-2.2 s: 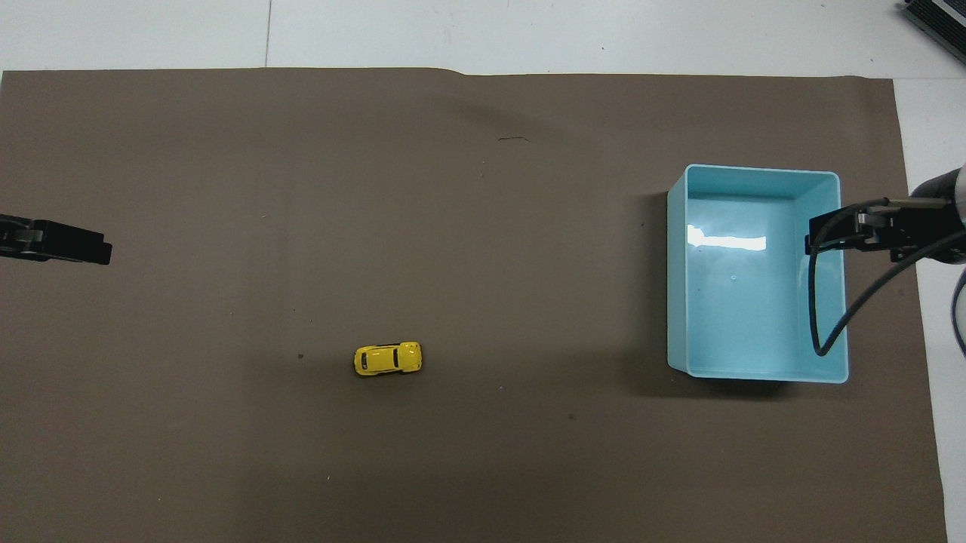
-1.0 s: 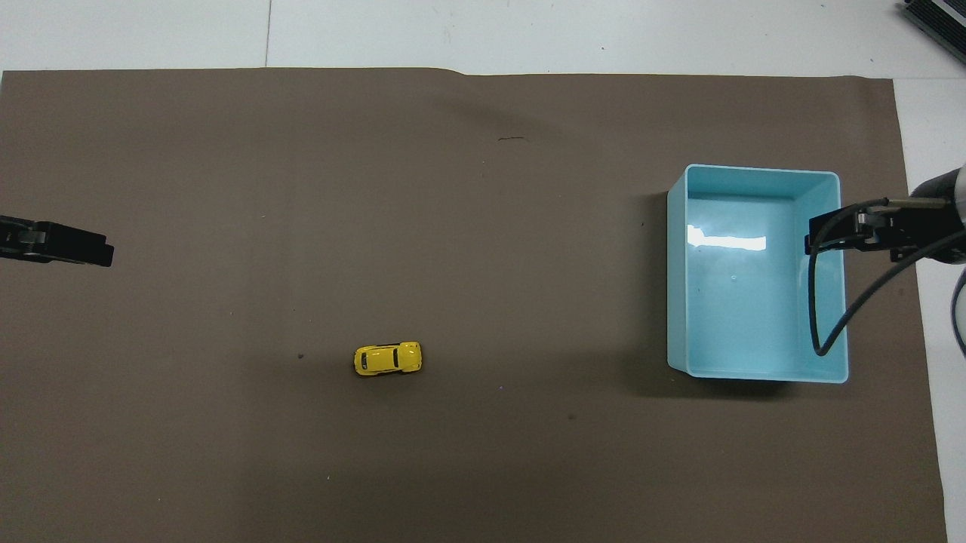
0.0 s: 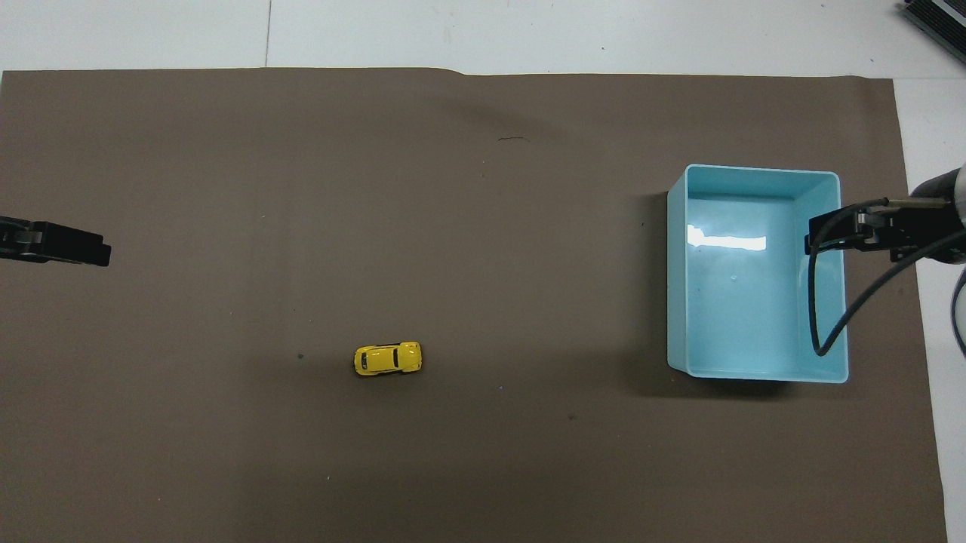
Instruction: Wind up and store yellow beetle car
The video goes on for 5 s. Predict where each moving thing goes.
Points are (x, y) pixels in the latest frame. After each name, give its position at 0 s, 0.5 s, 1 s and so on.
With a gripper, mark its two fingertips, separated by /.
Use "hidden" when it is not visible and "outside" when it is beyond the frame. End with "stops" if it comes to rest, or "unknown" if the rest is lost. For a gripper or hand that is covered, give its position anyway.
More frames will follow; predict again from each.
robot's left gripper: (100, 254)/(13, 248) (100, 254)/(13, 248) (105, 255)/(18, 248) (106, 263)/(18, 272) (114, 251)/(37, 303) (109, 246)/(70, 329) (203, 296)/(191, 376) (266, 311)/(269, 380) (319, 324)/(335, 385) (359, 339)/(379, 392) (390, 343)/(412, 393)

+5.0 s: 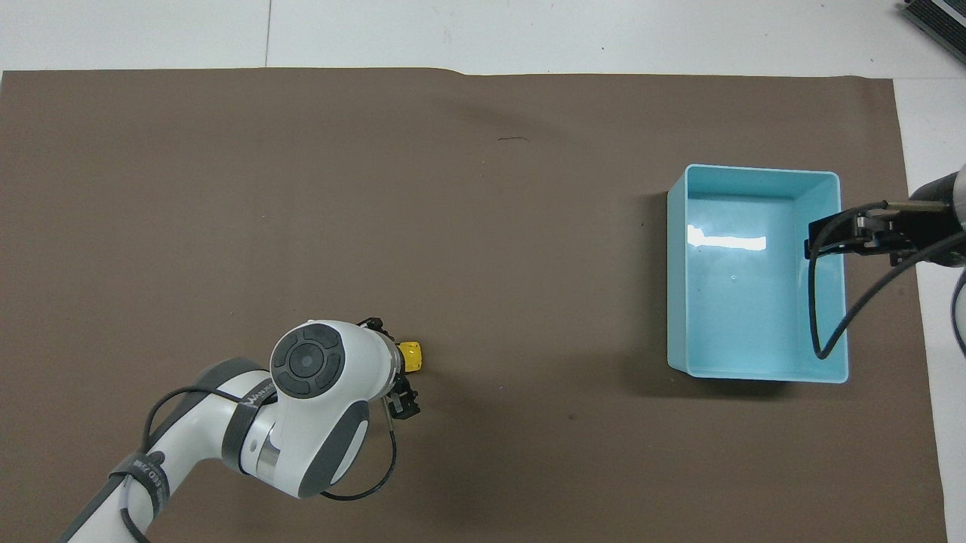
yellow beetle toy car: (388, 359) (391, 361) (386, 365) (385, 367) (373, 370) (346, 371) (323, 374) (311, 375) (343, 369) (458, 347) (613, 317)
robot's left gripper: (389, 342)/(411, 391) (393, 347)/(414, 396) (392, 354)/(403, 377) (392, 356)/(402, 378) (379, 357)/(388, 379) (350, 359)/(359, 381) (326, 360)/(335, 381) (313, 360)/(323, 381) (290, 332)/(313, 378) (275, 315)/(299, 363) (270, 312)/(295, 360)

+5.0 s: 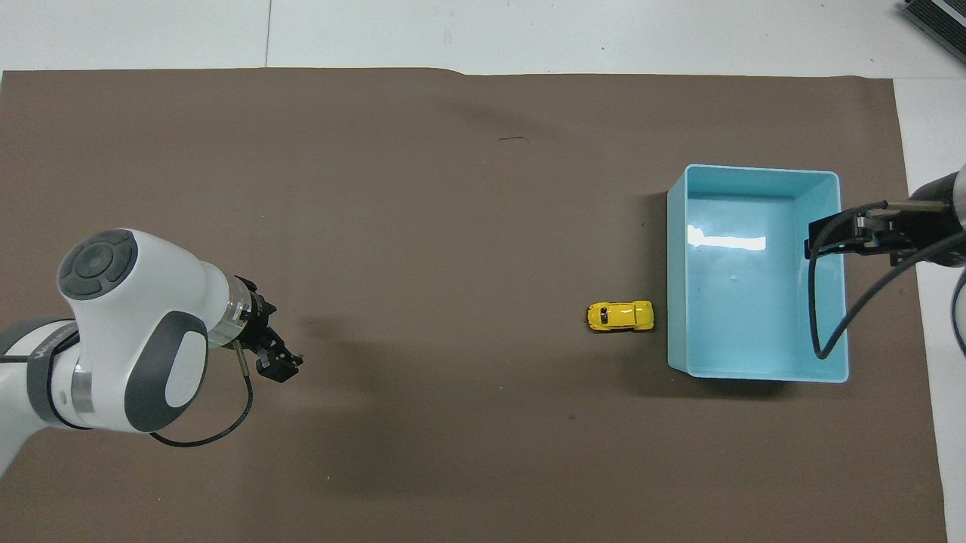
yellow beetle toy car: (620, 315) (622, 315) (622, 315) (622, 315) (622, 315) (622, 315) (622, 315) (621, 314) (623, 309) (631, 304) (642, 302)
robot's left gripper: (270, 312)/(295, 360) (271, 309)/(294, 359) (258, 279)/(273, 335) (224, 245)/(215, 309) (188, 228)/(146, 283) (169, 225)/(104, 256) (140, 243)/(63, 248) (99, 263)/(10, 263) (90, 278)/outside (90, 279)/outside (81, 270)/outside
robot's right gripper: (892, 257)/(811, 250) (850, 278)/(774, 264) (788, 298)/(721, 272) (740, 302)/(688, 258) (682, 309)/(652, 254) (641, 312)/(626, 257) (627, 326)/(616, 274) (617, 331)/(607, 285) (614, 322)/(607, 293) (630, 316)/(621, 285) (637, 316)/(624, 284)

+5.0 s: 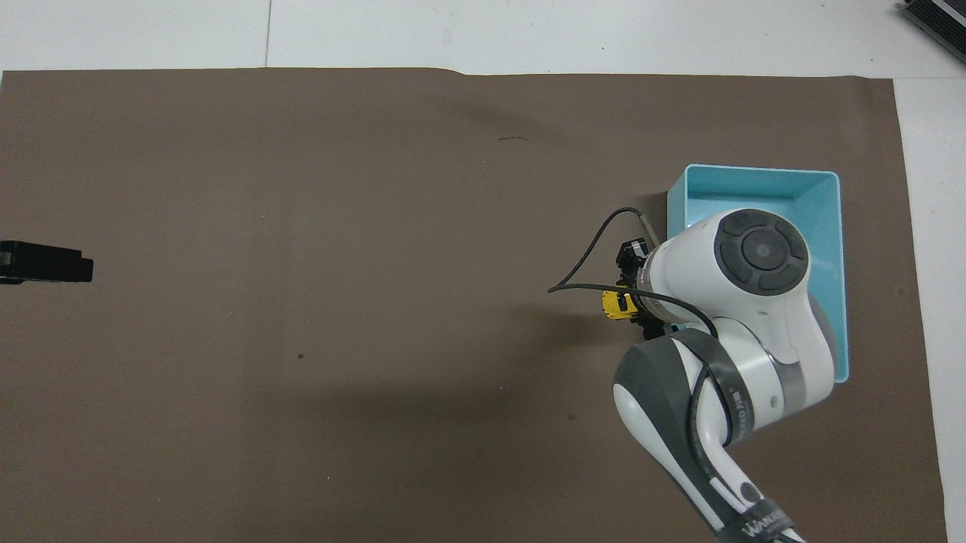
yellow beetle toy car: (638, 303) (675, 290) (730, 283) (768, 285) (778, 287) (771, 295) (757, 304) (745, 309) stops
robot's right gripper: (636, 317)/(624, 284) (674, 306)/(653, 279) (734, 296)/(705, 276) (779, 301)/(746, 292) (789, 298)/(756, 297) (782, 302)/(750, 305) (769, 311)/(739, 314) (762, 312)/(724, 317) (804, 280)/(747, 287) (834, 264)/(768, 262) (850, 263)/(779, 257)

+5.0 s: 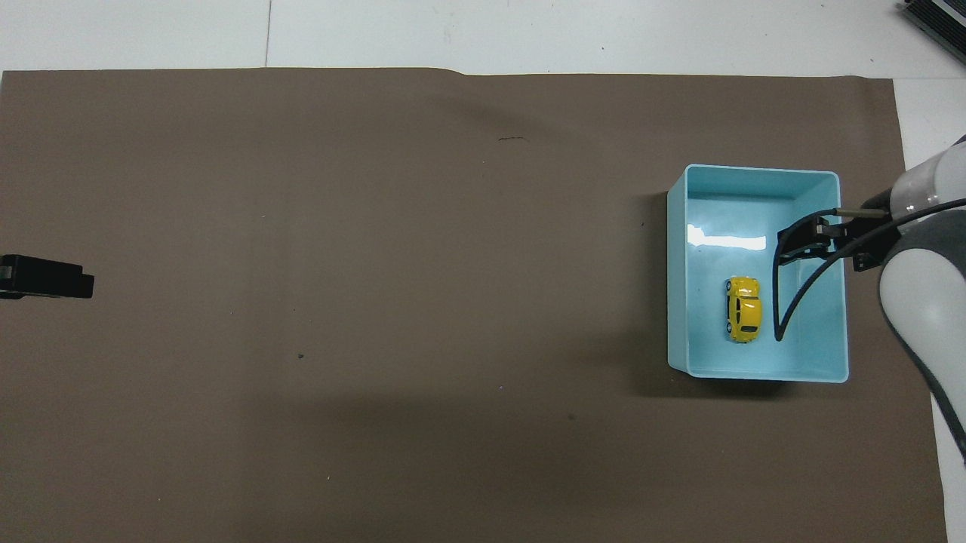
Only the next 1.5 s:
robot's right gripper: (853, 263)/(782, 257) (904, 268)/(823, 261) (907, 269)/(825, 263) (907, 251)/(825, 245)

